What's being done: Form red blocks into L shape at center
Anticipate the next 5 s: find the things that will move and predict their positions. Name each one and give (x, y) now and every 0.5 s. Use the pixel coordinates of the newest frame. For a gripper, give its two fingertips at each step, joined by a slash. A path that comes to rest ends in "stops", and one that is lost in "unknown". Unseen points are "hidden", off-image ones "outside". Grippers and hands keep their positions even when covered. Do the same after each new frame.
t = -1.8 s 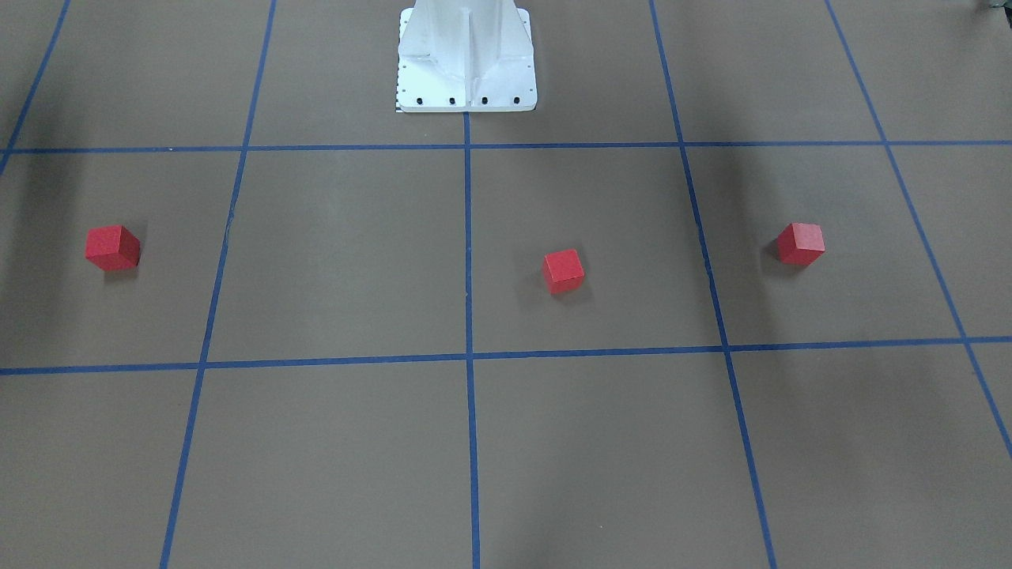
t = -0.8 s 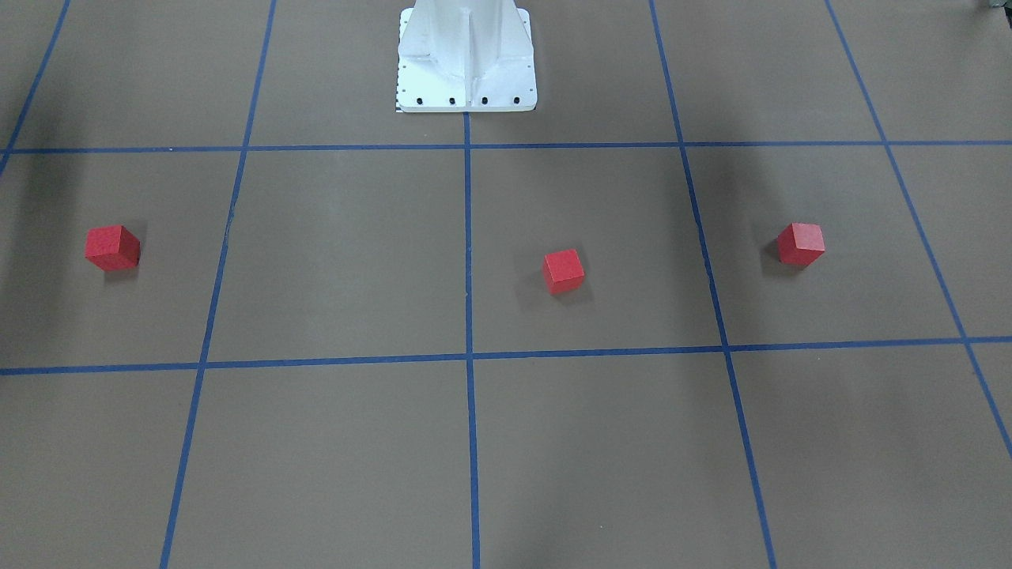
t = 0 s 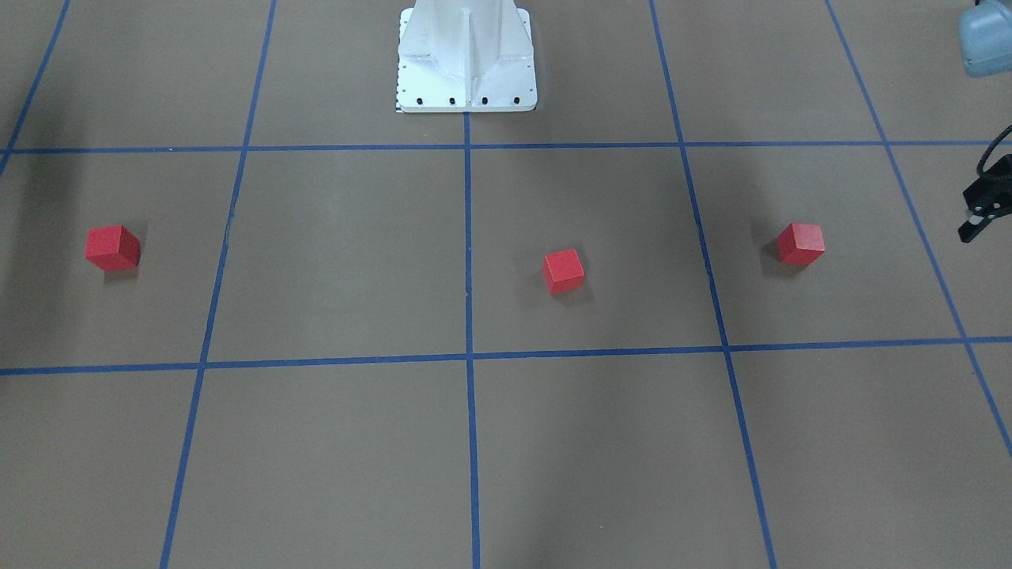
robot's left gripper: outside/(967, 238) (866, 238)/(801, 235) (705, 227)/(647, 236) (608, 231)/(554, 243) (592, 243)/(538, 256) (590, 259)/(537, 270) (588, 272)/(536, 282) (583, 273)/(538, 282) (571, 266)/(552, 269) (568, 268)/(566, 268) (593, 262)/(544, 271)

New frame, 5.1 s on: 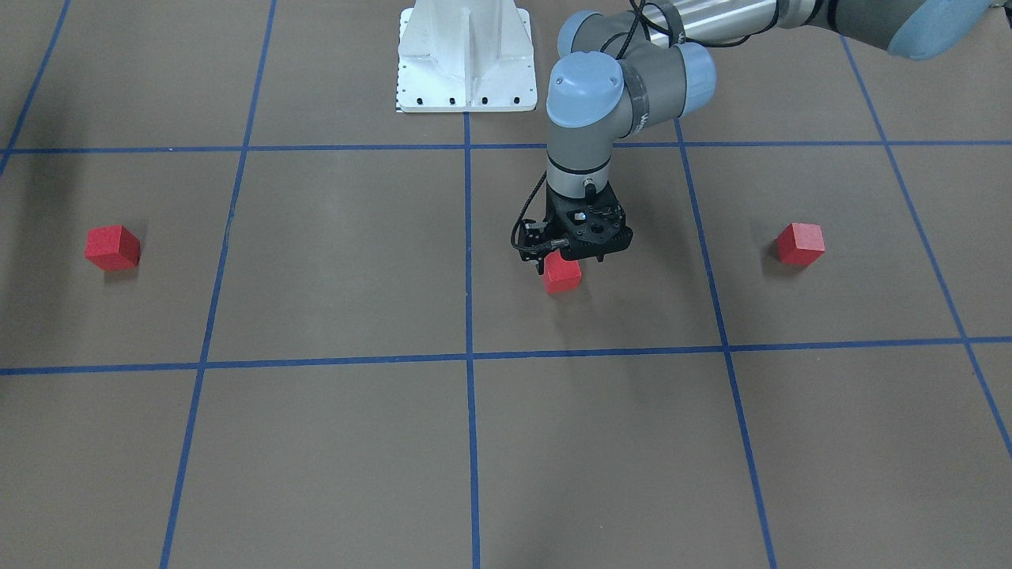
red cube: (561, 272) (562, 273) (562, 274) (552, 274) (539, 280) (488, 315) (482, 321) (477, 325) (474, 324) stops
robot's left gripper: (595, 261)/(543, 271) (594, 268)/(542, 279) (584, 268)/(543, 276) (576, 268)/(544, 274) (535, 287)/(501, 293) (505, 315)/(470, 319) (496, 322)/(462, 325) (494, 327)/(461, 330) (491, 325)/(457, 328) stops

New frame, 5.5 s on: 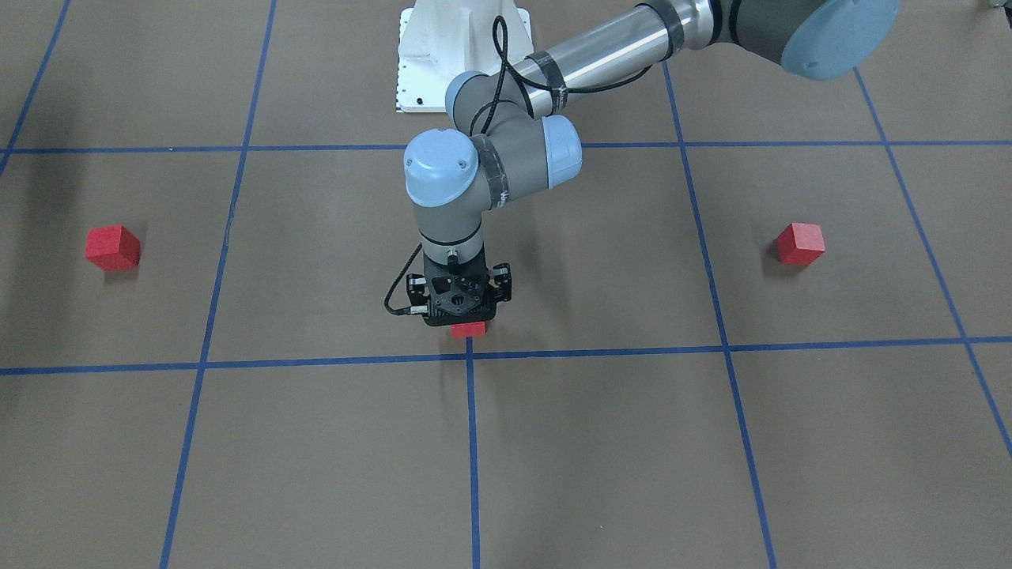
red cube: (112, 248) (112, 248) (112, 248) (112, 248) (112, 248) (112, 248) (112, 248) (113, 249) (117, 253) (214, 239) (312, 226)
robot's left gripper: (489, 314)/(441, 319) (495, 316)/(436, 322) (521, 318)/(456, 328) (535, 327)/(468, 338) (543, 333)/(475, 346) (550, 337)/(482, 347) (555, 339)/(487, 348) (557, 339)/(489, 349) (576, 328)/(508, 337) (725, 304)/(658, 303) (863, 290)/(795, 284)
robot's right gripper: outside outside outside (12, 215)/outside (88, 215)/(26, 233) (119, 230)/(60, 245) (130, 236)/(72, 250) (134, 239)/(86, 252) (137, 248)/(104, 257) (181, 249)/(145, 259) (320, 223)/(285, 231)

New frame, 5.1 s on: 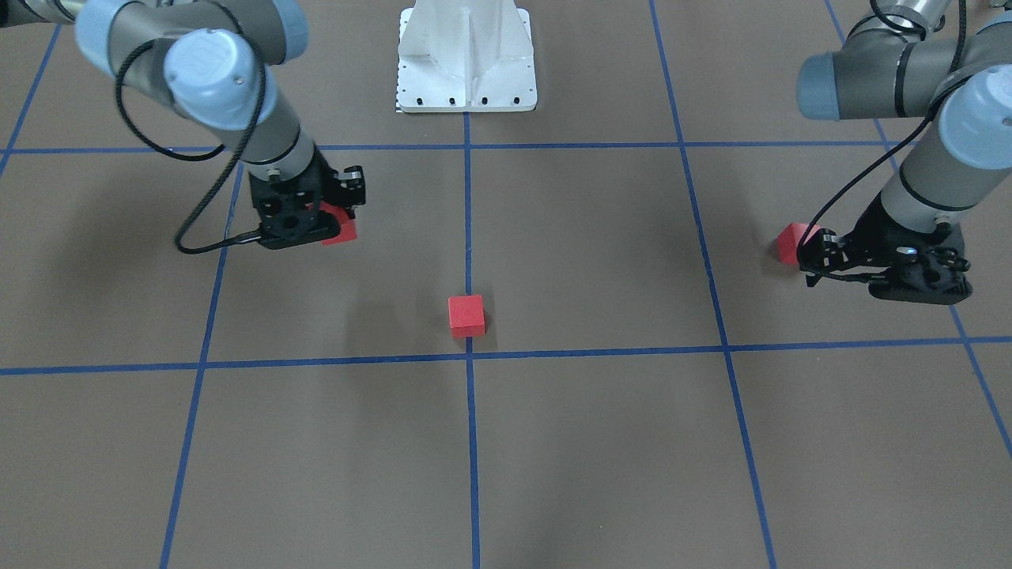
red cube: (334, 223) (405, 209) (427, 221) (442, 236) (458, 251) (462, 262) (463, 273) (465, 283) stops
robot's left gripper: (880, 288)/(811, 282) (914, 282)/(846, 273) stops
robot's right gripper: (350, 216)/(315, 224) (424, 214)/(390, 220) (475, 225)/(443, 229) (480, 249)/(449, 252) (479, 257)/(447, 260) (474, 267)/(441, 270) (478, 278)/(446, 280) (486, 281)/(454, 283) stops

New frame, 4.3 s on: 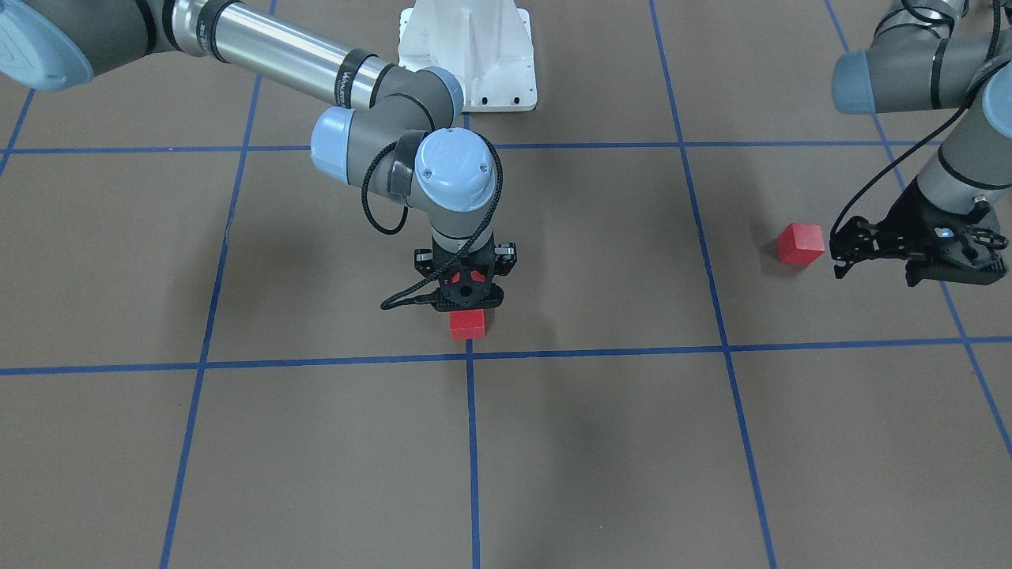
robot's left gripper: (906, 282)/(839, 274) (906, 282)/(839, 275) (905, 283)/(838, 275) (905, 283)/(838, 275) (904, 284)/(837, 275) (905, 283)/(838, 275) (907, 264)/(842, 261) (864, 255)/(806, 253) (846, 248)/(791, 245) (837, 248)/(783, 245) (833, 247)/(780, 244)
robot's right gripper: (484, 284)/(452, 286) (481, 286)/(449, 289) (481, 287)/(448, 290) (477, 291)/(444, 293) (480, 291)/(441, 294) (488, 293)/(431, 298) (475, 305)/(411, 308) (433, 312)/(367, 313) (407, 321)/(342, 321) (400, 324)/(335, 325) (397, 325)/(333, 326)

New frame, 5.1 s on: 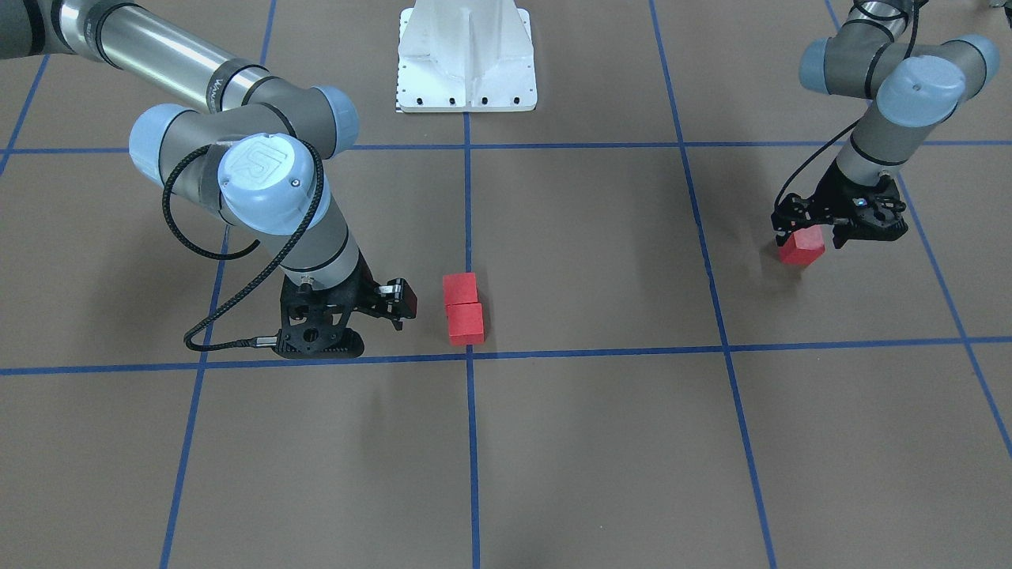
red cube: (800, 243) (800, 243) (799, 244) (798, 245) (796, 246) (793, 247) (791, 248) (788, 248) (784, 248) (770, 248) (753, 248)
robot's left gripper: (833, 247)/(780, 244) (831, 246)/(780, 244) (823, 246)/(779, 244) (811, 247)/(781, 245) (810, 249)/(779, 248) (810, 251)/(775, 249) (807, 254)/(772, 251) (804, 256)/(769, 254) (799, 260)/(765, 258) (787, 263)/(756, 261) (740, 263)/(707, 265)
robot's right gripper: (397, 325)/(333, 326) (396, 326)/(332, 326) (394, 327)/(329, 327) (385, 332)/(320, 331) (382, 334)/(317, 333) (381, 334)/(316, 333) (381, 334)/(316, 334) (379, 334)/(314, 333) (377, 334)/(312, 334) stops

